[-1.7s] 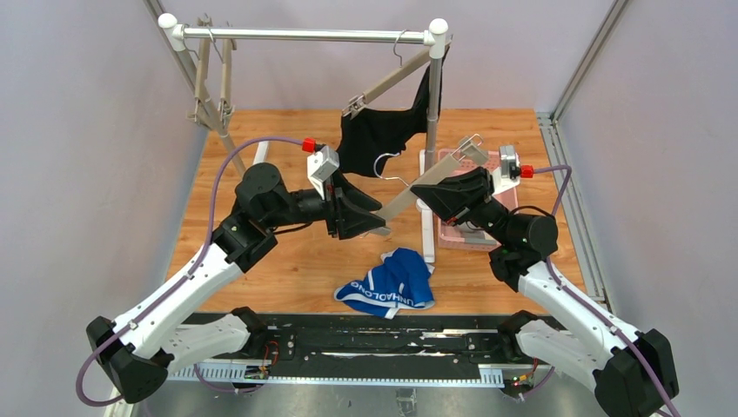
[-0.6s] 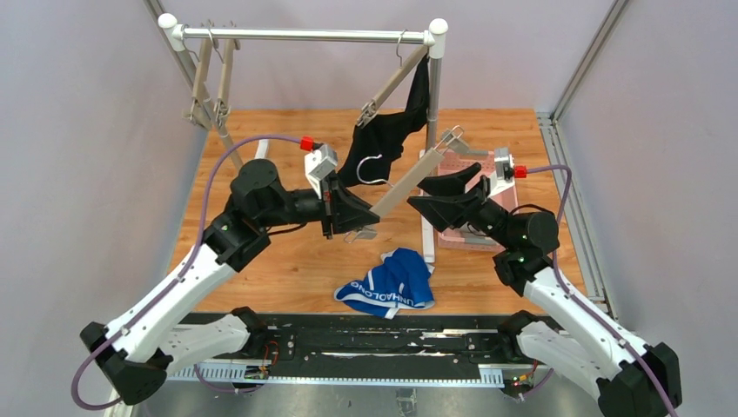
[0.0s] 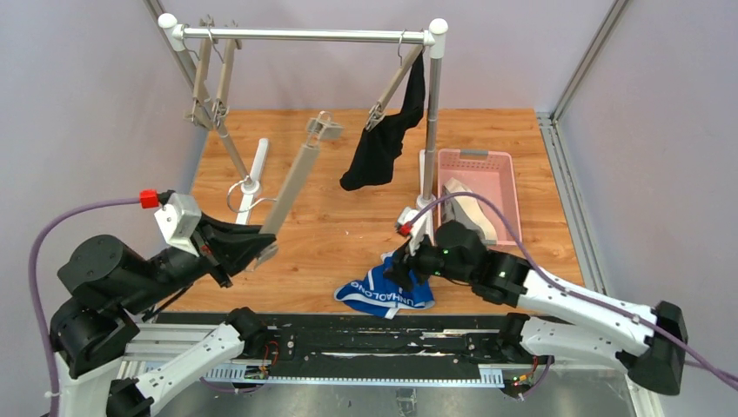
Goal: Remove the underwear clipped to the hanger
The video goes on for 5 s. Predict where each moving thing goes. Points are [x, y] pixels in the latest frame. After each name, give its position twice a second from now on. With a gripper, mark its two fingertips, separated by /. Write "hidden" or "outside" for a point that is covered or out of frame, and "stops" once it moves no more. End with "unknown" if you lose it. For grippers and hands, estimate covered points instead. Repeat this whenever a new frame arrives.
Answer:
blue underwear with white lettering: [389, 285] [387, 287] [386, 287] [391, 279] [438, 228] [500, 185] [494, 192] [471, 208] [470, 212] [473, 211] [476, 211]
black underwear: [385, 136] [386, 138] [387, 137] [390, 136] [392, 132] [395, 126] [396, 122] stops
wooden clip hanger: [291, 190] [282, 167] [286, 140] [290, 115] [286, 96] [280, 84] [275, 73] [273, 65] [268, 68] [264, 73] [263, 75]
robot's left gripper: [276, 229]/[276, 230] [266, 201]/[267, 201] [269, 175]/[270, 175] [281, 138]/[282, 138] [277, 125]/[278, 125] [274, 118]/[275, 118] [267, 102]/[268, 103] [267, 92]/[268, 92] [257, 90]/[271, 91] [233, 89]/[250, 91] [274, 100]/[283, 103]
robot's right gripper: [383, 273]/[396, 252] [390, 295]/[404, 276] [390, 294]/[398, 284] [393, 286]/[394, 285] [452, 221]/[454, 220] [515, 179]/[517, 179] [504, 178]/[506, 178] [479, 203]/[480, 202] [467, 209]/[479, 206] [475, 197]/[489, 195] [473, 165]/[474, 165]

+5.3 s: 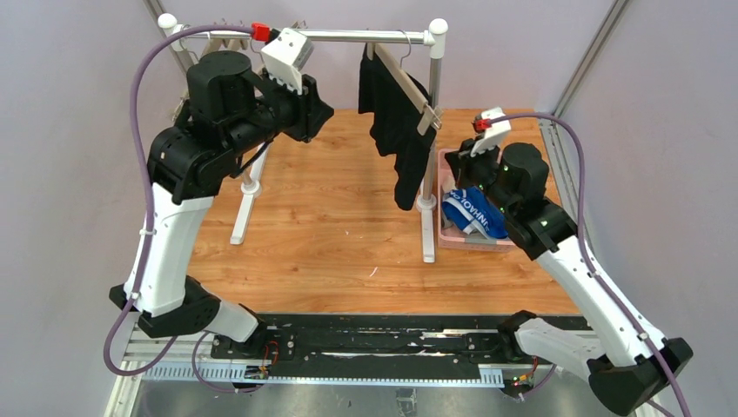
black underwear: [398, 120] [391, 130] [386, 134] [386, 130] [384, 130] [378, 128] [372, 122] [372, 119] [360, 139] [334, 207] [351, 247]
wooden clip hanger: [404, 83] [400, 82] [399, 79] [400, 76] [399, 73] [394, 72] [387, 70] [380, 68] [357, 90] [336, 164] [351, 206]
robot's left gripper: [323, 104]/[332, 109] [334, 107]/[344, 112] [335, 80]/[359, 91] [361, 78]/[385, 90] [360, 70]/[382, 83] [368, 75]/[375, 79] [372, 80]/[379, 84] [371, 80]/[372, 81] [340, 105]/[341, 106] [320, 181]/[321, 182] [331, 230]/[331, 231]
robot's right gripper: [445, 154]/[447, 154] [390, 163]/[391, 162] [376, 177]/[377, 176] [388, 184]/[389, 183] [388, 186]/[389, 185] [389, 189]/[390, 188] [394, 189]/[395, 188] [396, 191]/[397, 190] [412, 184]/[415, 182] [424, 181]/[429, 178] [426, 181]/[444, 165]

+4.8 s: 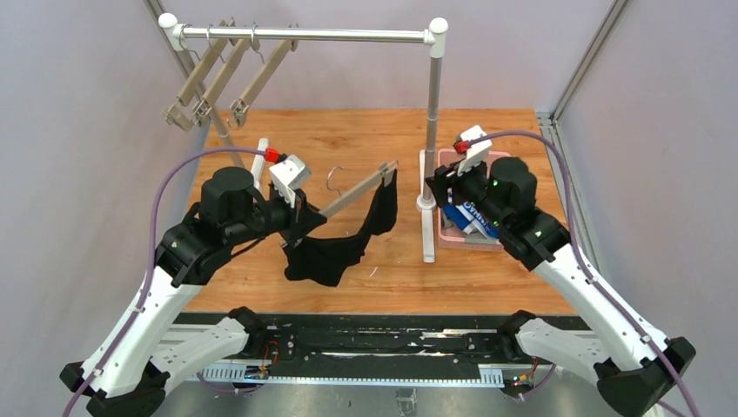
black underwear: [341, 242] [365, 255] [371, 256] [332, 275] [328, 279] [352, 266] [360, 262] [364, 255] [370, 253] [375, 261] [378, 285]
wooden clip hanger: [343, 202] [364, 213] [375, 219] [371, 212] [371, 201] [379, 185] [384, 174] [386, 170] [390, 172] stops
robot's left gripper: [325, 216]/[326, 217] [339, 231]/[340, 232] [345, 233]/[346, 234] [346, 230]/[346, 231] [347, 217]/[347, 218] [359, 203]/[359, 204] [364, 195]/[364, 196] [364, 189]/[365, 190] [347, 195]/[356, 208] [354, 210]/[361, 223] [356, 214]/[360, 225]
robot's right gripper: [427, 178]/[449, 165] [409, 205]/[410, 182] [412, 207]/[410, 197] [412, 209]/[410, 188] [409, 208]/[414, 187] [399, 189]/[404, 169] [389, 163]/[390, 147] [387, 152]/[387, 150] [390, 162]/[390, 159] stops

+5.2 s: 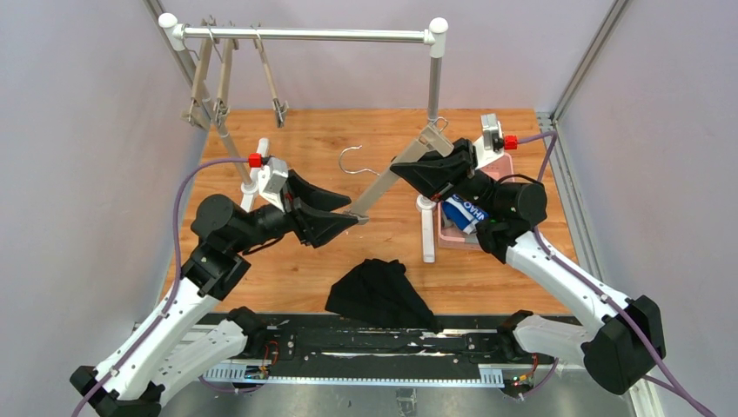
black underwear: [379, 296] [379, 296] [379, 296] [379, 296] [379, 296] [379, 296] [378, 297] [416, 256] [456, 213] [490, 175] [485, 178]
wooden clip hanger: [393, 174] [392, 175] [389, 174] [368, 169] [335, 161] [328, 152] [332, 139] [333, 118] [334, 97] [334, 78] [333, 72]
robot's left gripper: [351, 199]/[357, 217] [362, 192]/[369, 208] [370, 203]/[370, 204] [348, 198]/[349, 199] [319, 195]/[319, 196] [316, 175]/[317, 175] [321, 162]/[322, 162] [322, 128]/[323, 128] [333, 118]/[334, 118] [323, 102]/[324, 102] [325, 98]/[326, 98]
robot's right gripper: [392, 162]/[393, 159] [391, 163]/[391, 161] [388, 165]/[388, 162] [390, 190]/[396, 167] [382, 266]/[396, 244] [383, 294]/[398, 273] [388, 297]/[394, 290] [399, 270]/[400, 268] [473, 189]/[475, 188] [514, 157]/[517, 157] [488, 177]/[494, 176]

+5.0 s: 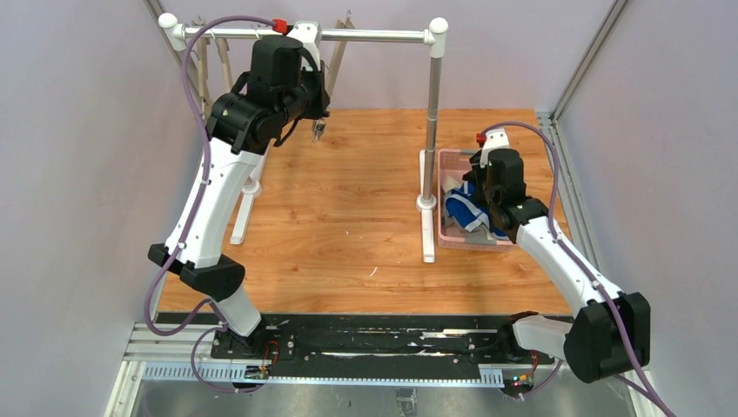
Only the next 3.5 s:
black underwear: [484, 179] [482, 185] [480, 191] stops
wooden clip hanger: [333, 71] [330, 67] [326, 63] [327, 58] [327, 63] [317, 74] stops
robot's left gripper: [325, 98]/[326, 98] [324, 97]/[325, 97] [318, 95]/[319, 95] [319, 76]/[320, 76] [316, 89]/[334, 90] [272, 97]/[302, 101] [222, 161]/[257, 165] [221, 207]/[254, 206]
robot's right gripper: [484, 178]/[494, 176] [465, 197]/[492, 193] [463, 206]/[489, 201] [459, 210]/[485, 204] [461, 208]/[488, 203] [475, 203]/[505, 200] [504, 201]/[538, 201] [536, 211]/[573, 217]

